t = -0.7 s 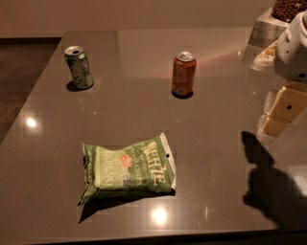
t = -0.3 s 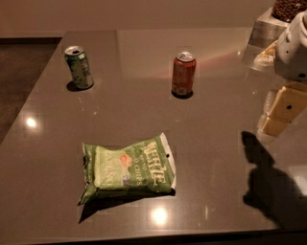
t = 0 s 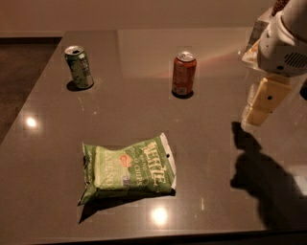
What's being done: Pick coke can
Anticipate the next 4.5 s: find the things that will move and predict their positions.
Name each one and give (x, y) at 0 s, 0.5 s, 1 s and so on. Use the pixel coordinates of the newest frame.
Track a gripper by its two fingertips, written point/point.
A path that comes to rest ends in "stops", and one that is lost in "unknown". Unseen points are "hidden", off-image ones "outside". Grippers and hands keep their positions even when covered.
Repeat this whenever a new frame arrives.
red coke can: (184, 74) (184, 74) (184, 74) (184, 74) (184, 74) (184, 74) (184, 74) (184, 73) (183, 66) (180, 56)
robot gripper: (247, 128)/(243, 60) (219, 106)/(230, 53) (200, 92)/(218, 48) (186, 82)/(208, 43) (177, 79)/(200, 43) (173, 79)/(195, 44) (175, 77)/(190, 51) (178, 73)/(186, 58) (177, 65)/(185, 50) (175, 55)/(182, 40)

